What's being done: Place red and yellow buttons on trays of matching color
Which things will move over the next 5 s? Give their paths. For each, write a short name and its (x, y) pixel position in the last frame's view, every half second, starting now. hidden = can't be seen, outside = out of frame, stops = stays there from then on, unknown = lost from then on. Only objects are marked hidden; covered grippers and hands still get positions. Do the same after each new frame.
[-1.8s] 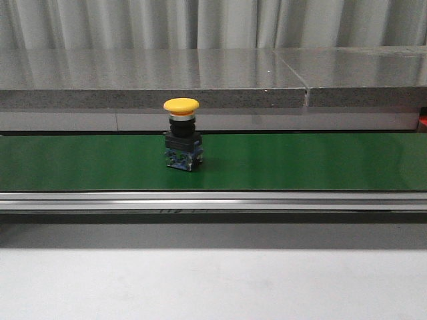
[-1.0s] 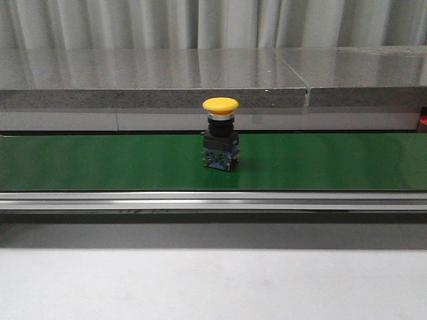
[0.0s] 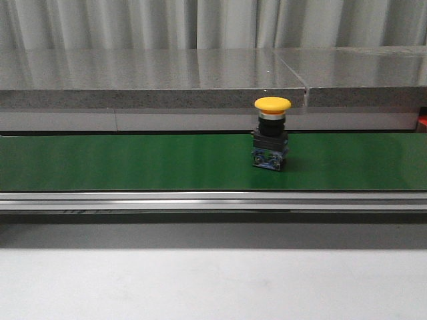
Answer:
yellow push button: (271, 134) (294, 134) (321, 134) (348, 134) (374, 133) (396, 134) (410, 134) hidden hidden hidden hidden

